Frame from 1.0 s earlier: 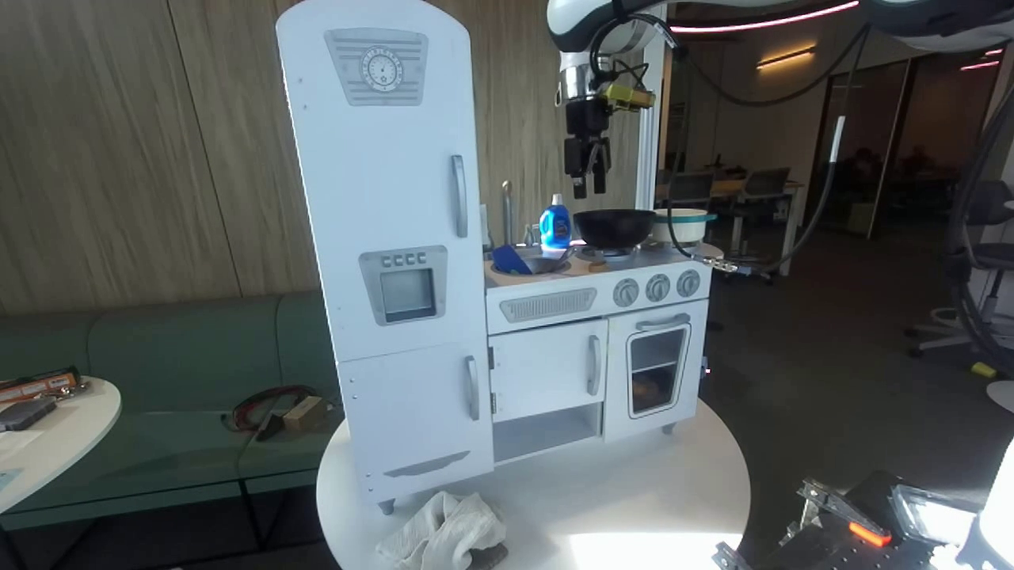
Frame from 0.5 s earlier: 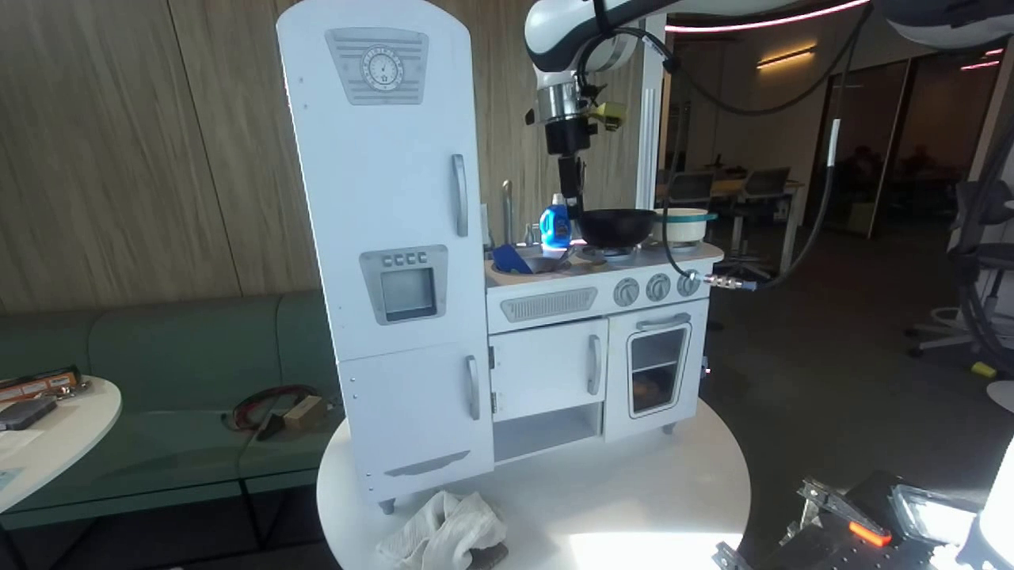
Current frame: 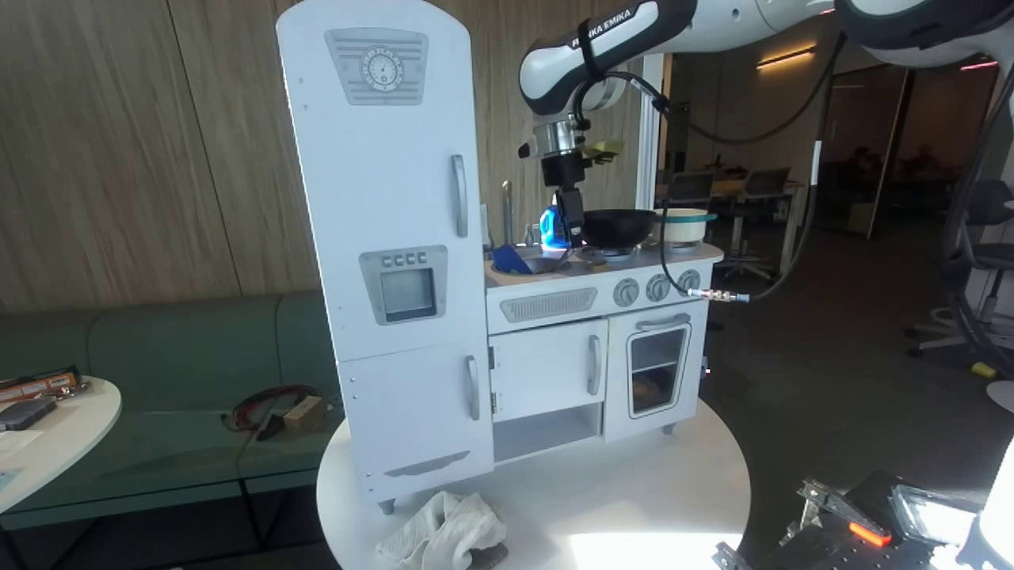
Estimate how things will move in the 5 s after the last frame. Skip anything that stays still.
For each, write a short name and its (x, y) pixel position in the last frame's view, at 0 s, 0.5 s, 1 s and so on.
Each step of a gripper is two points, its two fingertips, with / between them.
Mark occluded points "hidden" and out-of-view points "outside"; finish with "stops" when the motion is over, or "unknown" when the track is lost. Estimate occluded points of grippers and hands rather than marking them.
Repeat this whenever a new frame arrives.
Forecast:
metal spoon: (547, 264) (547, 264) (547, 264) (545, 262) (541, 242) (553, 202) (586, 191) (618, 179) (636, 193) (631, 215) (624, 215)
gripper: (572, 239)/(579, 245) (565, 253)/(575, 258) (568, 265)/(574, 268) (572, 262)/(573, 262) (570, 233)/(570, 233) (580, 190)/(580, 191) (615, 161)/(615, 162) (655, 152)/(655, 153) (668, 174)/(667, 175) (661, 200)/(660, 201) (652, 200)/(651, 201)

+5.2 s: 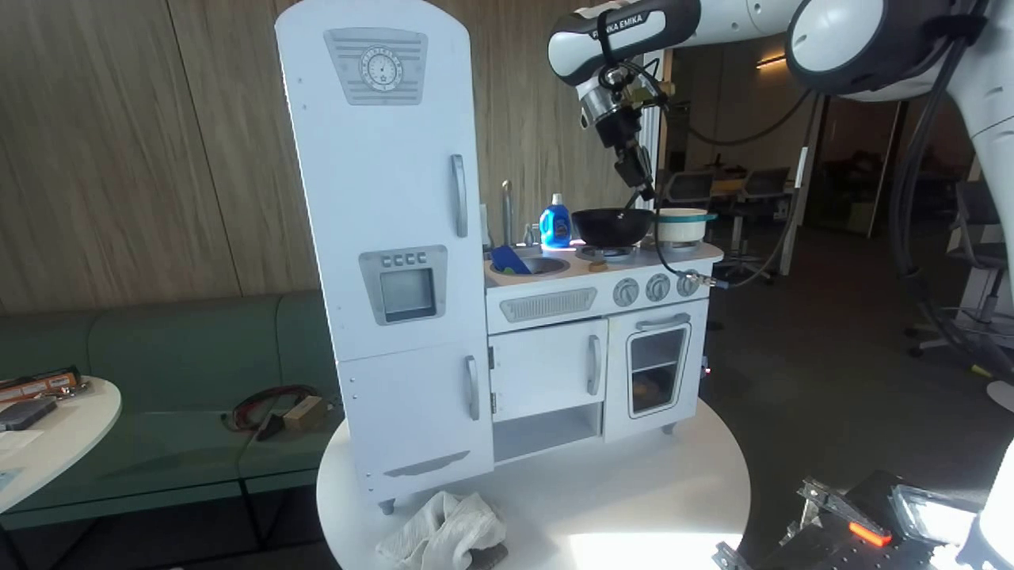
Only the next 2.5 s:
metal spoon: (623, 212) (628, 211) (613, 214) (610, 218) (607, 222) (605, 225)
gripper: (652, 197)/(651, 198) (658, 193)/(657, 194) (643, 198)/(642, 199) (635, 210)/(634, 210) (635, 214)/(634, 215) (632, 219)/(631, 220)

